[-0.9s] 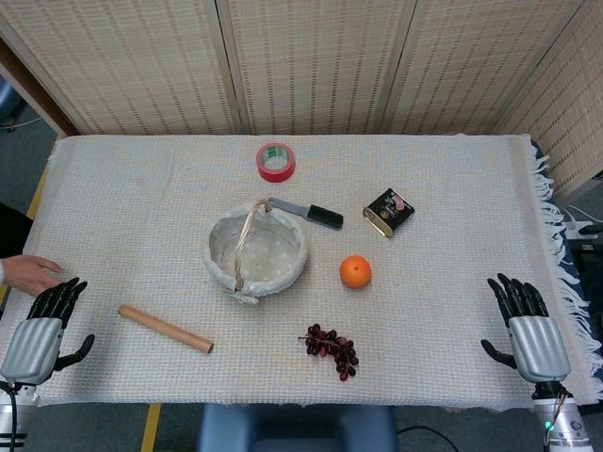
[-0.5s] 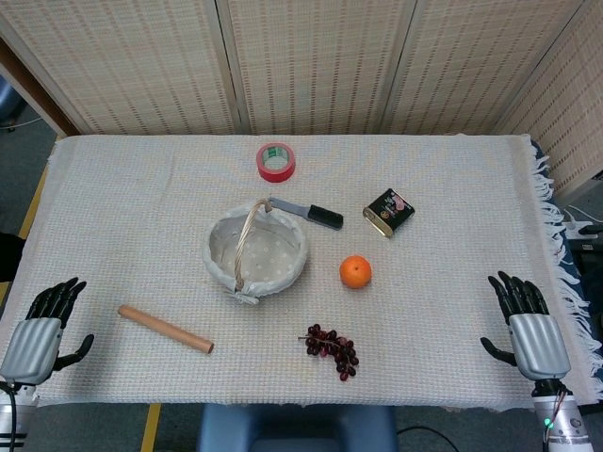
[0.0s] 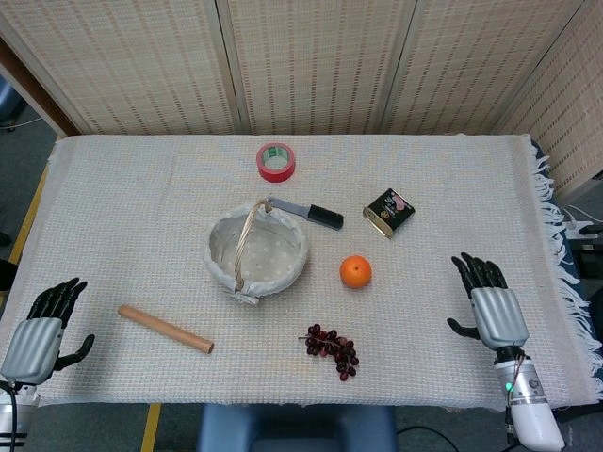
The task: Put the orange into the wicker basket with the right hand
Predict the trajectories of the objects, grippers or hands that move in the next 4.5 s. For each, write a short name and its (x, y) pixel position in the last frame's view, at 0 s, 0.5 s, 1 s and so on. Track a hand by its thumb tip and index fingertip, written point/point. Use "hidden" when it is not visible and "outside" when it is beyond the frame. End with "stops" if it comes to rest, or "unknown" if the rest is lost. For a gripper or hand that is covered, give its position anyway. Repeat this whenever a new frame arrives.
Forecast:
orange: (355, 271) (355, 271) (355, 271) (352, 272) (334, 262) (299, 248) (279, 255) (277, 254) (273, 249) (270, 246)
right robot hand: (449, 320)/(453, 258) (390, 305)/(390, 247) (348, 295)/(347, 241) (336, 289)/(337, 239) (318, 275)/(321, 228) (282, 261)/(284, 218) (263, 268)/(262, 229) (270, 268)/(268, 219) (301, 269)/(301, 214) (319, 269)/(321, 211)

